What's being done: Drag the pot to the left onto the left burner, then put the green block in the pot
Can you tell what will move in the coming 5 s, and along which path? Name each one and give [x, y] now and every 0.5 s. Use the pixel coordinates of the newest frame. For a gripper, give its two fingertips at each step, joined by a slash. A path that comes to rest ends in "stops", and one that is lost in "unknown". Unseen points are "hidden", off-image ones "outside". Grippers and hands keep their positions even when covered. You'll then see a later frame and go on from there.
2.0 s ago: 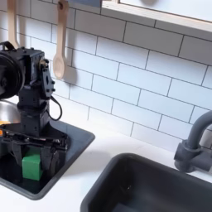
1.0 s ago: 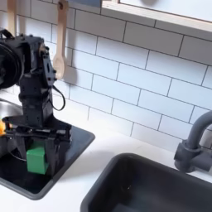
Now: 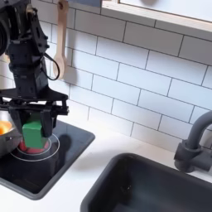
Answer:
green block: [35, 132] [29, 123] [22, 117] [12, 110] [5, 106] [1, 107] hidden hidden hidden hidden hidden
gripper: [30, 127]/[46, 129] [26, 119]/[41, 119] [17, 113]/[32, 114] [7, 107]/[22, 108] [1, 101]/[15, 101] outside/[7, 101] outside outside outside outside outside

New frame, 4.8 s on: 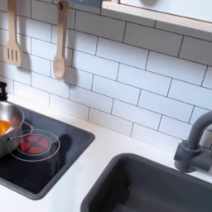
gripper: outside outside outside outside outside outside outside outside outside/[6, 124] outside/[11, 125] outside/[12, 123]

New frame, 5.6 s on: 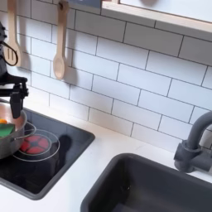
gripper: outside/[14, 109] outside/[17, 107] outside/[28, 110] [8, 118]/[38, 118] [24, 128]/[54, 129] [29, 137]/[59, 139] [29, 146]/[59, 150] [27, 148]/[57, 152] [25, 142]/[55, 147] [23, 133]/[55, 139] [17, 121]/[51, 126]

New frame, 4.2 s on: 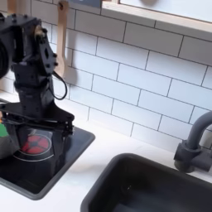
gripper: [24, 140]/[55, 145] [24, 128]/[56, 134] [15, 116]/[49, 119] [10, 99]/[43, 99] [2, 83]/[37, 81] outside/[24, 65] outside/[17, 68] outside/[9, 82] outside/[14, 110] outside/[20, 128] outside/[29, 142]

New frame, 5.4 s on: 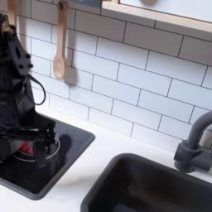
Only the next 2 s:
gripper: [6, 152]/[40, 155] [13, 163]/[46, 167] [17, 172]/[48, 177] [16, 176]/[47, 181] [17, 178]/[48, 183]

